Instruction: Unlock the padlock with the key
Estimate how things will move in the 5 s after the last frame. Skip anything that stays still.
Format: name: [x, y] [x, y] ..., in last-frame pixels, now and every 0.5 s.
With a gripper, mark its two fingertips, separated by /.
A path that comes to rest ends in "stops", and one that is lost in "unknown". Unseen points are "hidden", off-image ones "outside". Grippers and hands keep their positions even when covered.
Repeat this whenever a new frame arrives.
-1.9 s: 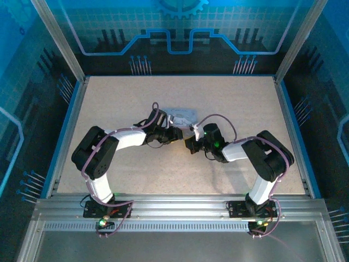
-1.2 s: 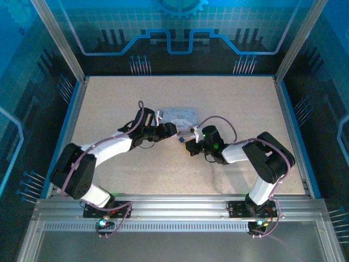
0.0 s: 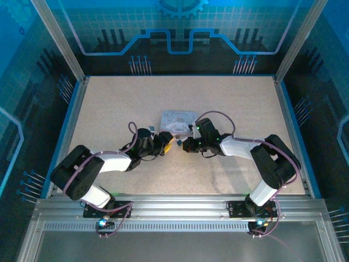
robot's left gripper: [170, 145]/[174, 138] [175, 147]/[177, 140] [178, 146]/[179, 141] [178, 144]/[179, 142] [179, 142]/[179, 141] stops
robot's right gripper: [183, 147]/[183, 147] [182, 147]/[182, 147] [182, 147]/[182, 147] [182, 146]/[182, 146] [184, 145]/[189, 145] [188, 141]/[198, 133] [190, 149]/[194, 135] [187, 150]/[189, 138] [184, 146]/[184, 139] [184, 143]/[184, 141] [184, 140]/[184, 140]

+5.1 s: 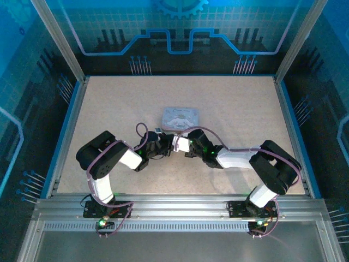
robot's right gripper: [184, 140]/[184, 140] [184, 140]/[184, 140] [183, 141]/[183, 141] [181, 141]/[181, 141] [181, 142]/[181, 142] [181, 142]/[181, 142] [181, 142]/[181, 142] [182, 141]/[182, 141] [183, 144]/[187, 140] [180, 151]/[186, 142] [178, 148]/[182, 137]

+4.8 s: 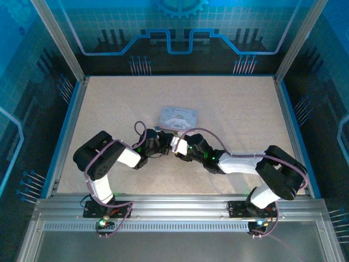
robot's left gripper: [177, 138]/[177, 138] [177, 138]/[177, 137] [177, 138]/[177, 137] [176, 138]/[177, 137] [176, 137]/[176, 136] [175, 136]/[175, 135] [175, 136]/[175, 135] [171, 139]/[173, 134] [156, 135]/[160, 127] [148, 123]/[157, 115] [159, 115]/[169, 109]
robot's right gripper: [177, 149]/[181, 138] [181, 149]/[183, 140] [182, 147]/[184, 141] [182, 144]/[183, 139] [180, 141]/[181, 139] [180, 138]/[180, 138] [179, 139]/[179, 139] [180, 141]/[180, 141] [181, 141]/[181, 141] [185, 140]/[185, 140] [185, 141]/[185, 141]

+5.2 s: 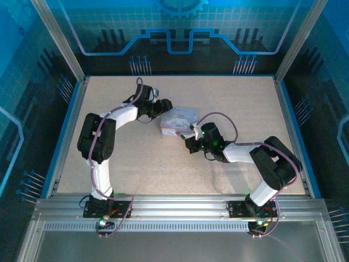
light blue and pink tin box: [179, 122] [178, 122] [175, 124] [173, 127] stops
small silver key: [185, 140] [185, 141] [187, 142] [189, 145] [189, 146] [189, 146] [189, 146] [189, 146] [189, 146] [189, 146] hidden
robot's left gripper: [162, 113]/[171, 108] [160, 116]/[166, 113] [152, 123]/[158, 120] [149, 130]/[155, 127] [148, 131]/[154, 127] [142, 127]/[150, 123] [145, 121]/[159, 118] [151, 126]/[166, 123] [167, 129]/[178, 126] [167, 131]/[177, 129] [167, 132]/[177, 129]
robot's right gripper: [186, 141]/[186, 141] [186, 142]/[186, 142] [188, 142]/[188, 142] [188, 147]/[188, 147] [189, 147]/[191, 147] [195, 145]/[200, 145] [196, 136]/[209, 133] [195, 135]/[207, 133] [186, 136]/[196, 135] [181, 136]/[189, 135] [176, 141]/[185, 139]

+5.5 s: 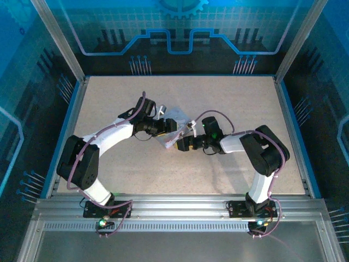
robot's right gripper: [175, 145]/[183, 143] [180, 143]/[186, 141] [179, 142]/[184, 140] [177, 140]/[182, 139] [178, 140]/[182, 139] [177, 139]/[181, 137] [178, 141]/[181, 140] [179, 142]/[181, 141] [181, 143]/[182, 142] [182, 142]/[182, 142] [183, 138]/[183, 138]

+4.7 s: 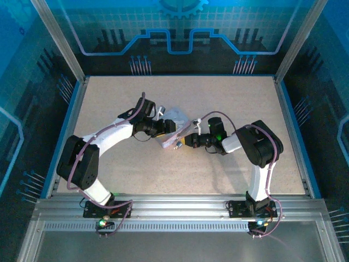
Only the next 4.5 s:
small blue padlock: [179, 144] [182, 140] [183, 140] [183, 139] [184, 137] [186, 135] [189, 133] [196, 138] [199, 154] [196, 166]
small silver key: [176, 148] [179, 145] [181, 145] [181, 144] [182, 142] [183, 139] [186, 138] [193, 144] [197, 161] [195, 172]
robot's left gripper: [165, 133]/[175, 130] [165, 135]/[175, 132] [164, 134]/[174, 131] [175, 129]/[185, 127] [177, 132]/[186, 130] [176, 132]/[185, 130] [171, 130]/[181, 127] [152, 115]/[165, 114] [134, 113]/[151, 113] [133, 115]/[149, 114]
robot's right gripper: [182, 140]/[182, 140] [184, 137]/[184, 137] [185, 136]/[185, 136] [185, 137]/[185, 137] [185, 136]/[185, 136] [187, 131]/[187, 131] [191, 131]/[191, 131] [199, 134]/[199, 134] [201, 152]/[201, 152] [197, 164]/[198, 164]

